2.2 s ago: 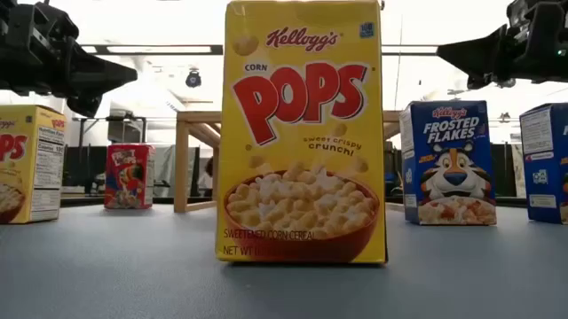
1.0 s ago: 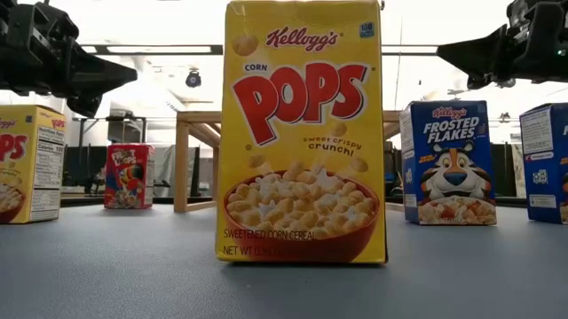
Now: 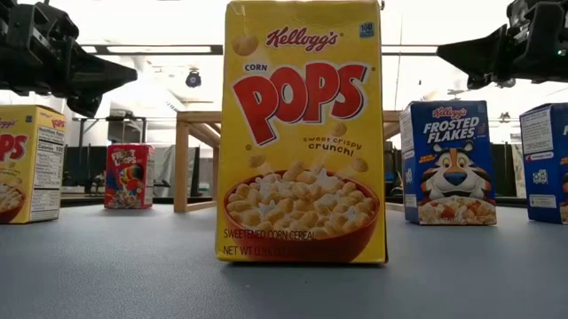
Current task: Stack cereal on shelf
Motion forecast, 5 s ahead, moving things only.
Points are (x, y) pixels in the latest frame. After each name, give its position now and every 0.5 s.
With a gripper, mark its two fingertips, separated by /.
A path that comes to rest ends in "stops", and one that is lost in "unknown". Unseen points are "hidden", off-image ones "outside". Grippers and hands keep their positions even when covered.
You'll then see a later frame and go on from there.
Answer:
robot's left gripper: (133, 75)/(133, 75) (133, 75)/(133, 75) (133, 75)/(133, 75) (133, 75)/(133, 75) (133, 75)/(133, 75) (133, 75)/(133, 74) (133, 54)/(133, 53) (136, 59)/(136, 58) (117, 55)/(117, 54) (125, 40)/(126, 32) (115, 27)/(120, 20)

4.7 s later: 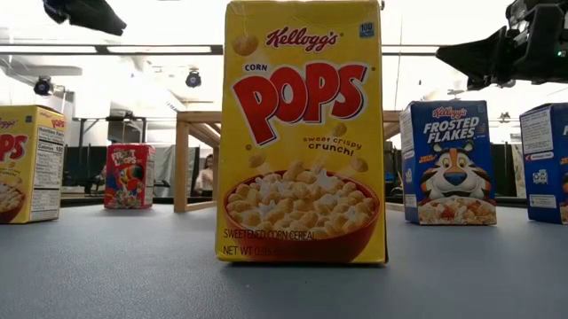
red Froot Loops cereal box: (130, 176) (130, 176) (130, 176) (130, 176) (130, 176) (129, 176) (129, 176) (129, 176) (127, 176) (125, 176) (136, 149)
robot's left gripper: (121, 32)/(124, 27) (114, 26)/(121, 19) (133, 60)/(142, 57) (142, 88)/(149, 86) (140, 123)/(144, 124) (136, 140)/(135, 141) (133, 159)/(127, 161) (132, 157)/(129, 156) (121, 173)/(117, 174) (130, 160)/(128, 161) (135, 144)/(134, 144)

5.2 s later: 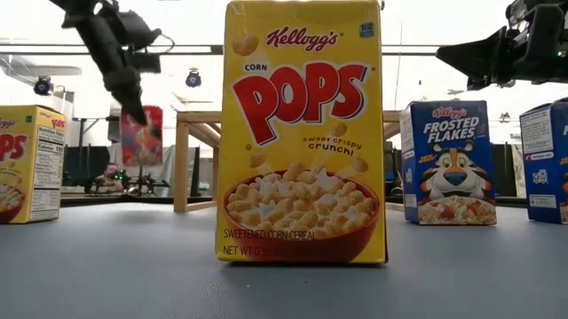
red Froot Loops cereal box: (142, 136) (177, 82) (205, 90) (218, 91) (228, 89) (239, 89) hidden hidden hidden hidden hidden
robot's left gripper: (144, 119)/(143, 119) (174, 71)/(174, 70) (203, 82)/(203, 81) (216, 83)/(213, 83) (221, 98)/(219, 96) (236, 96)/(232, 94) (232, 89)/(229, 86) (220, 76)/(217, 73) (191, 25)/(189, 20) (152, 2)/outside (131, 54)/(128, 47)

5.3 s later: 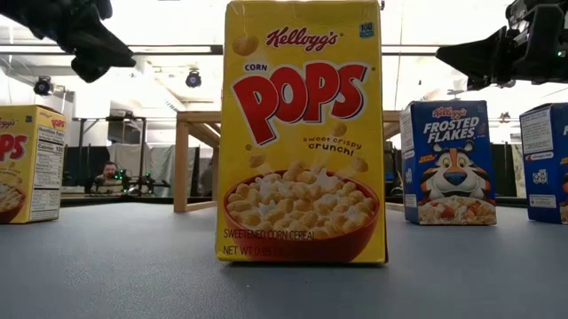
robot's left gripper: (133, 65)/(131, 58) (138, 71)/(136, 64) (143, 79)/(142, 72) (134, 55)/(132, 47) (129, 36)/(127, 28) (136, 21)/(132, 14) (149, 29)/(146, 22) (163, 5)/outside (160, 5)/outside outside (157, 4)/outside

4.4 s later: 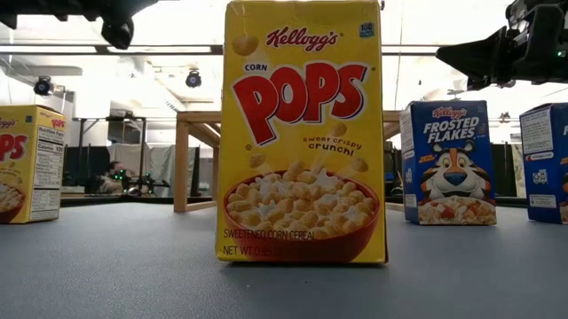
robot's left gripper: (156, 0)/outside (156, 1)/outside (158, 11)/(154, 4) (159, 12)/(155, 5) outside outside outside (146, 6)/outside stops
robot's right gripper: (427, 75)/(427, 75) (427, 75)/(427, 75) (427, 75)/(427, 75) (427, 75)/(427, 75) (427, 75)/(427, 75) (427, 75)/(427, 75) (427, 75)/(427, 75) (427, 75)/(427, 75) (443, 55)/(442, 55) (451, 49)/(451, 49) (424, 87)/(424, 87)

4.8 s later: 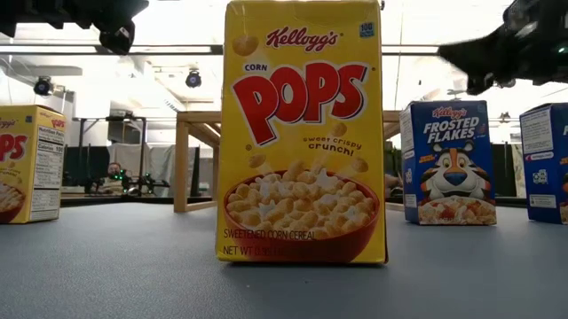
robot's right gripper: (426, 76)/(426, 76) (424, 87)/(424, 87) (424, 88)/(424, 88) (424, 87)/(424, 87) (424, 83)/(424, 83) (409, 67)/(409, 67) (387, 76)/(388, 83) (373, 77)/(372, 85) (372, 75)/(371, 83) (378, 71)/(376, 81) (378, 84)/(376, 93)

